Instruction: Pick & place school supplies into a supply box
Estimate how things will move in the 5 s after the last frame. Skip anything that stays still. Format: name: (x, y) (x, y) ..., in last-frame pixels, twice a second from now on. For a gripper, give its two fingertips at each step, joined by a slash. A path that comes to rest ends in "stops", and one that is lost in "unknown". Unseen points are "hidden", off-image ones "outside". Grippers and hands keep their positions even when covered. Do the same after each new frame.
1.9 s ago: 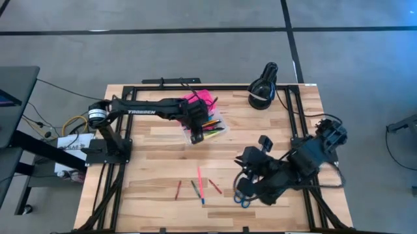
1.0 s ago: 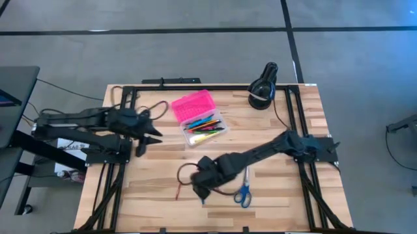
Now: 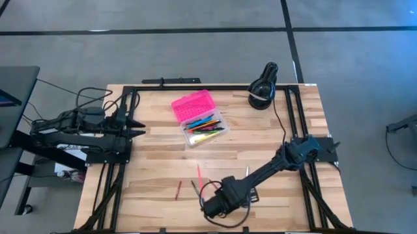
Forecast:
robot's right gripper: (234, 204)/(240, 203) (239, 207)/(245, 206) (240, 199)/(245, 199) (240, 190)/(245, 190) (244, 171)/(250, 170) (229, 182)/(233, 183) (238, 188)/(243, 189) (236, 201)/(241, 202) (241, 197)/(246, 198) (249, 194)/(254, 195) (245, 193)/(251, 192)

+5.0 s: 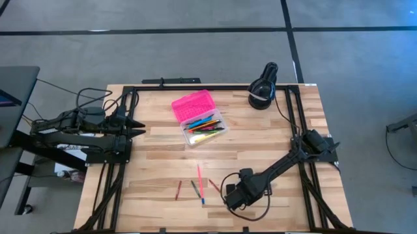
robot's right gripper: (245, 193)/(251, 192) (249, 198)/(255, 197) (244, 201)/(249, 201) (241, 194)/(245, 191) (236, 184)/(241, 182) (228, 186)/(233, 186) (226, 185)/(231, 185) (226, 185)/(231, 186) (225, 186)/(233, 187) (228, 189)/(232, 189) (225, 190)/(231, 191)

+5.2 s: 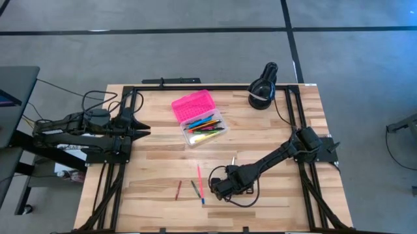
blue-handled scissors: (233, 179) (243, 184) (243, 181) (243, 182) (243, 183) (241, 180) (241, 179) (238, 177) (236, 175) stops
robot's right gripper: (225, 191)/(231, 191) (240, 194)/(245, 193) (242, 191)/(248, 189) (238, 192)/(244, 190) (239, 192)/(244, 193) (239, 192)/(245, 194) (240, 191)/(245, 190) (237, 189)/(241, 186) (236, 186)/(240, 183) (234, 185)/(238, 183) (231, 186)/(240, 183)

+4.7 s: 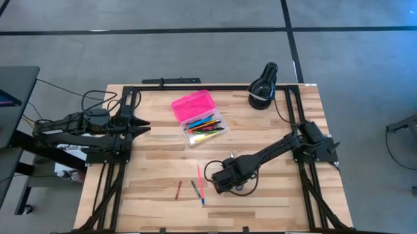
robot's right gripper: (229, 185)/(235, 183) (230, 185)/(240, 182) (232, 185)/(240, 183) (237, 184)/(241, 183) (239, 183)/(241, 182) (239, 183)/(242, 182) (237, 177)/(240, 176) (235, 165)/(237, 162) (231, 137)/(232, 134) (218, 122)/(218, 120) (214, 121)/(214, 118)

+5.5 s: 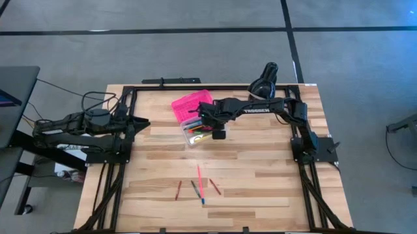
robot's left gripper: (149, 120)/(151, 123) (149, 120)/(151, 123) (149, 120)/(151, 123) (149, 120)/(151, 123) (150, 124)/(151, 128) (154, 144)/(153, 149) (166, 164)/(166, 168) (174, 180)/(175, 182) (176, 184)/(179, 187) (177, 185)/(180, 188) (171, 179)/(174, 182)
robot's right gripper: (215, 124)/(215, 121) (216, 123)/(216, 121) (216, 125)/(216, 119) (212, 122)/(213, 116) (206, 147)/(209, 142) (210, 171)/(214, 167) (227, 174)/(232, 170) (236, 175)/(239, 170) (236, 175)/(239, 170) (238, 180)/(241, 175) (239, 181)/(242, 176)

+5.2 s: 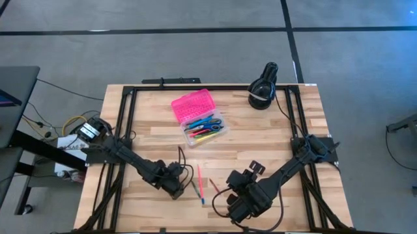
robot's left gripper: (169, 179)/(171, 183) (164, 184)/(167, 188) (165, 186)/(165, 186) (167, 183)/(167, 183) (175, 175)/(175, 175) (193, 167)/(193, 167) (200, 135)/(200, 135) (197, 122)/(197, 122) (196, 118)/(198, 123) (191, 137)/(190, 142) (168, 133)/(168, 139)
robot's right gripper: (238, 180)/(242, 175) (238, 180)/(241, 175) (238, 179)/(241, 174) (237, 179)/(240, 173) (237, 180)/(240, 175) (237, 181)/(241, 176) (235, 182)/(239, 178) (233, 184)/(237, 179) (228, 185)/(233, 181) (215, 189)/(219, 185) (212, 186)/(216, 183)

